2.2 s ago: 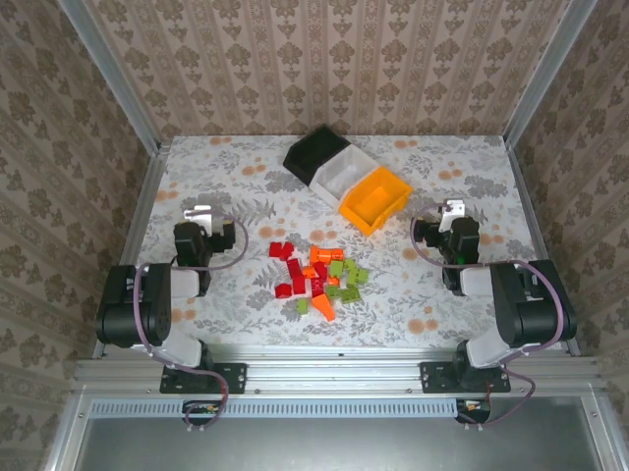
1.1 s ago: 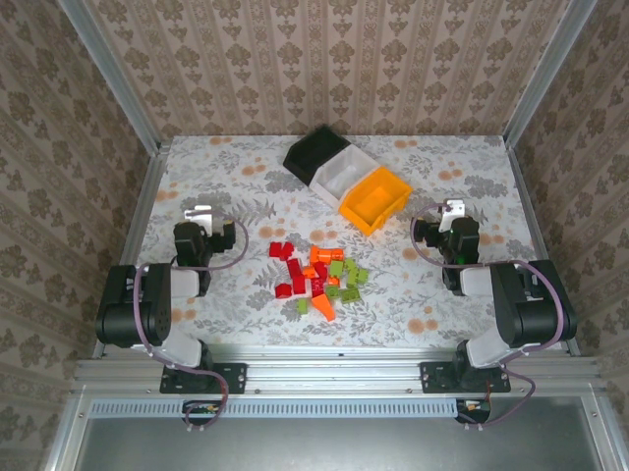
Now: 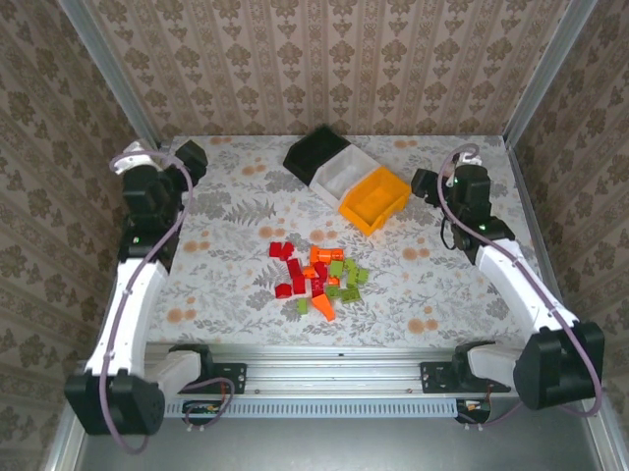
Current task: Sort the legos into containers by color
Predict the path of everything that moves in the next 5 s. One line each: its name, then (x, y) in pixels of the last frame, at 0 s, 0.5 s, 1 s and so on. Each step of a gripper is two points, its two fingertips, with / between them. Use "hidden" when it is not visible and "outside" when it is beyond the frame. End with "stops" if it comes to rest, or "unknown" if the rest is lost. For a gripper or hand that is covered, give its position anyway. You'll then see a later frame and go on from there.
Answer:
black bin: (314, 155) (314, 155) (314, 155) (288, 187) (284, 191) (281, 194) stops
white bin: (343, 176) (343, 176) (343, 176) (328, 196) (326, 197) stops
robot's left gripper: (163, 168)/(191, 145) (212, 170)/(236, 152) (232, 189)/(252, 173) (232, 188)/(252, 172) (231, 188)/(251, 172) (232, 189)/(252, 173) (240, 191)/(262, 174) (280, 206)/(305, 191) (274, 205)/(298, 189) (270, 204)/(294, 187) (262, 201)/(284, 182)
robot's right gripper: (422, 174)/(449, 182) (398, 190)/(420, 201) (386, 201)/(399, 207) (387, 204)/(392, 205) (382, 199)/(386, 199) (382, 193)/(386, 194) (380, 181)/(398, 184) (367, 256)/(383, 257) (350, 292)/(373, 295) (341, 296)/(368, 293) (341, 302)/(365, 296)

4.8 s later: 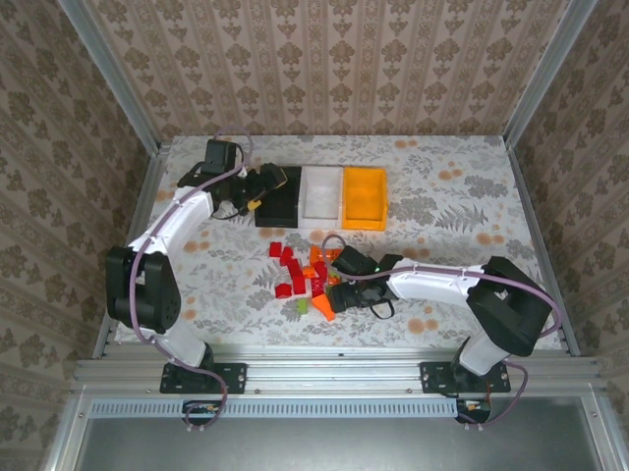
square red brick: (275, 249) (275, 249) (275, 249) (275, 249) (275, 249) (275, 249) (275, 249) (275, 249) (269, 249) (262, 249) (254, 249)
robot's left gripper: (261, 201)/(283, 182) (262, 201)/(284, 182) (262, 201)/(284, 182) (264, 201)/(285, 181) (267, 200)/(287, 179) (262, 197)/(283, 177) (253, 198)/(275, 178) (220, 197)/(239, 173) (224, 201)/(241, 176) stops
robot's right gripper: (338, 303)/(366, 296) (344, 300)/(367, 293) (349, 296)/(364, 291) (356, 288)/(371, 282) (350, 198)/(365, 195) (352, 192)/(370, 190) (333, 205)/(353, 200) (283, 253)/(302, 246) (277, 257)/(295, 252) (276, 255)/(287, 252) (279, 252)/(287, 250)

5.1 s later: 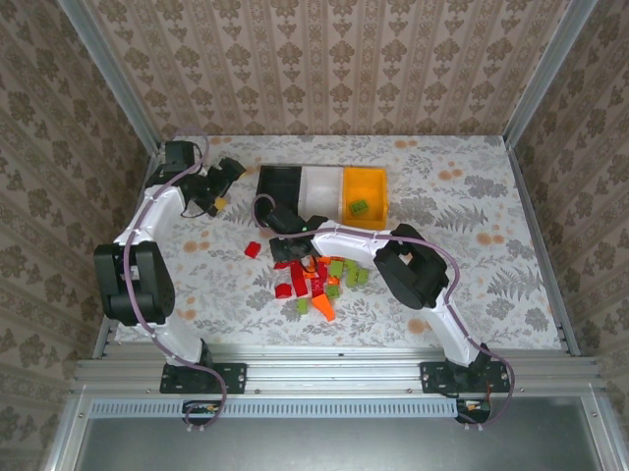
sloped red brick: (282, 263) (281, 263) (281, 262) (279, 263) (275, 265) (272, 267) hidden hidden hidden hidden (313, 205)
robot's left gripper: (226, 201)/(243, 176) (227, 201)/(243, 176) (228, 202)/(244, 176) (228, 202)/(244, 176) (228, 202)/(244, 176) (228, 202)/(244, 176) (228, 202)/(244, 176) (226, 202)/(242, 176) (224, 200)/(239, 174) (246, 202)/(263, 178) (249, 203)/(267, 180)
robot's right gripper: (279, 252)/(287, 250) (276, 246)/(284, 244) (277, 247)/(293, 243) (274, 257)/(289, 253) (258, 258)/(275, 252) (264, 273)/(284, 257) (267, 269)/(282, 256) (270, 263)/(282, 253) (295, 204)/(309, 199) (311, 190)/(327, 186) (310, 192)/(329, 187)

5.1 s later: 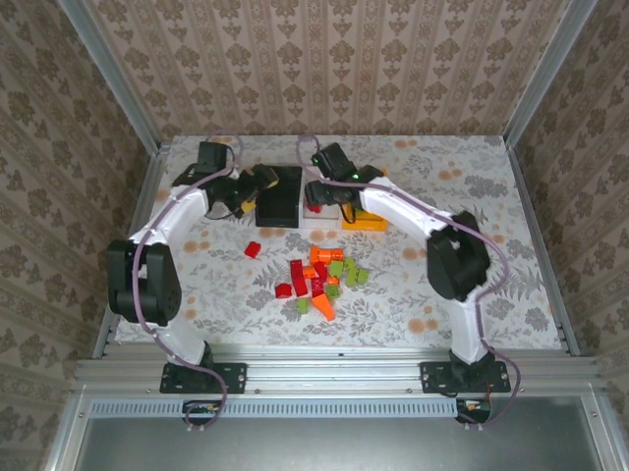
small orange brick: (314, 254) (314, 254) (314, 254) (314, 256) (307, 256) (306, 255) (306, 255) (305, 248) (281, 198) (274, 194) (283, 201)
robot's left gripper: (255, 205)/(275, 183) (315, 235)/(336, 233) (308, 241)/(323, 241) (304, 250)/(319, 250) (300, 249)/(311, 249) (295, 245)/(314, 245) (300, 249)/(314, 249) (303, 252)/(309, 252) (287, 192)/(293, 192) (270, 194)/(277, 194) (265, 191)/(293, 188)
robot's right gripper: (314, 194)/(334, 189) (377, 226)/(397, 226) (378, 220)/(397, 220) (379, 218)/(398, 218) (378, 218)/(397, 218) (377, 218)/(396, 218) (377, 218)/(396, 218) (375, 217)/(395, 218) (374, 217)/(393, 218) (373, 218)/(392, 218) (364, 232)/(383, 231)

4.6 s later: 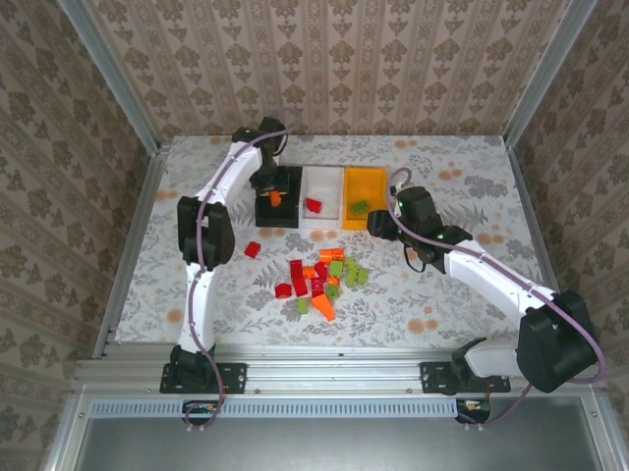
robot's left gripper: (269, 194)/(281, 193) (261, 193)/(293, 188) (261, 196)/(291, 184) (261, 194)/(291, 183) (262, 194)/(291, 183) (263, 196)/(293, 185) (263, 196)/(293, 185) (274, 198)/(303, 186) (275, 200)/(302, 187) (268, 196)/(296, 181) (270, 198)/(297, 182)
robot's right gripper: (372, 219)/(391, 219) (359, 240)/(378, 239) (356, 281)/(374, 281) (358, 278)/(374, 278) (366, 275)/(380, 274) (376, 271)/(392, 269) (378, 263)/(399, 261) (379, 270)/(395, 269) (368, 218)/(379, 218) (355, 198)/(371, 196) (350, 235)/(371, 231)

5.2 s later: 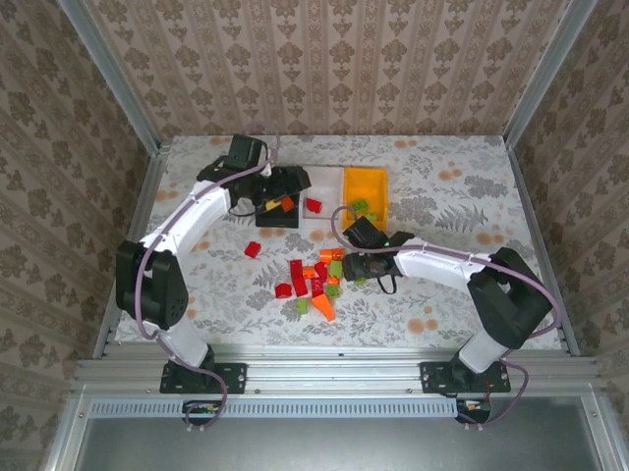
green brick: (359, 275) hidden hidden hidden hidden (372, 196) stops
orange wedge brick: (323, 306) (323, 306) (323, 306) (323, 306) (323, 306) (323, 306) (323, 306) (323, 306) (321, 305) (315, 298) (302, 277)
robot's left gripper: (280, 201)/(307, 186) (283, 204)/(309, 189) (268, 200)/(293, 181) (265, 199)/(288, 180) (265, 199)/(288, 179) (266, 200)/(289, 180) (267, 200)/(290, 180) (267, 200)/(290, 180) (267, 201)/(290, 181) (265, 200)/(288, 180) (236, 195)/(256, 172)
robot's right gripper: (352, 269)/(375, 264) (355, 277)/(369, 275) (365, 263)/(375, 261) (364, 199)/(375, 199) (355, 196)/(375, 193) (329, 249)/(348, 245) (327, 295)/(346, 287) (322, 315)/(338, 307) (321, 314)/(329, 310) (320, 312)/(326, 308) (290, 250)/(297, 246)

